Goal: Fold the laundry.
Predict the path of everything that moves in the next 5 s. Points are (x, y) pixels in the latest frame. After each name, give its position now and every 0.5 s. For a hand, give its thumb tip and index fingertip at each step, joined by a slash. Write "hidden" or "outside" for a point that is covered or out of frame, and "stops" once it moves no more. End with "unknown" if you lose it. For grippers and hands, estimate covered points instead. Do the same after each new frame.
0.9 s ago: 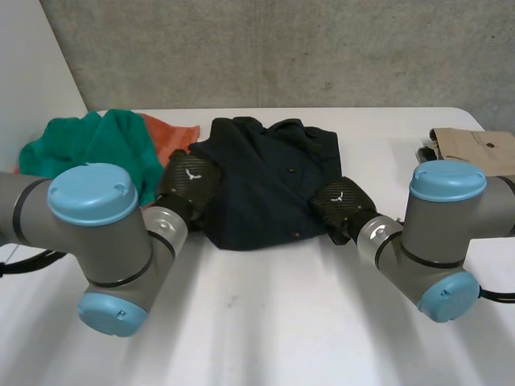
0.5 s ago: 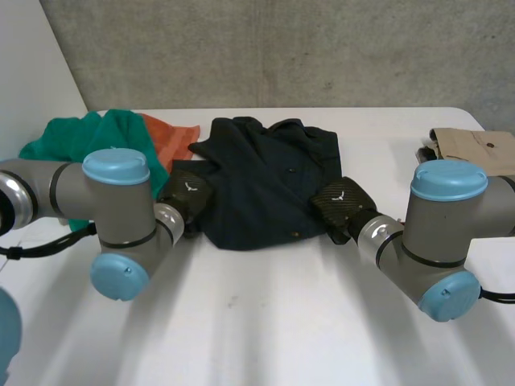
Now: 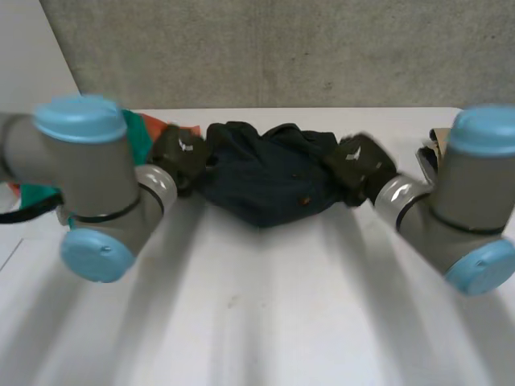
dark navy shorts: (268, 172) (265, 191) (263, 196) (261, 196) (261, 189) (261, 182) (249, 118) (252, 130) (268, 210) (268, 228) (268, 232)
left black-gloved robot hand: (197, 183)/(214, 159) (212, 187)/(227, 165) (192, 255)/(215, 220) (183, 283)/(207, 242) (190, 250)/(206, 216) (196, 216)/(205, 191) outside outside (192, 61)/(196, 20) (185, 97)/(192, 38) (205, 289)/(227, 221)
right black-gloved robot hand: (341, 193)/(325, 165) (331, 166)/(319, 143) (370, 226)/(349, 203) (384, 251)/(360, 229) (360, 225)/(340, 202) (336, 199)/(320, 175) outside outside (345, 85)/(335, 49) (340, 118)/(323, 56) (377, 219)/(346, 171)

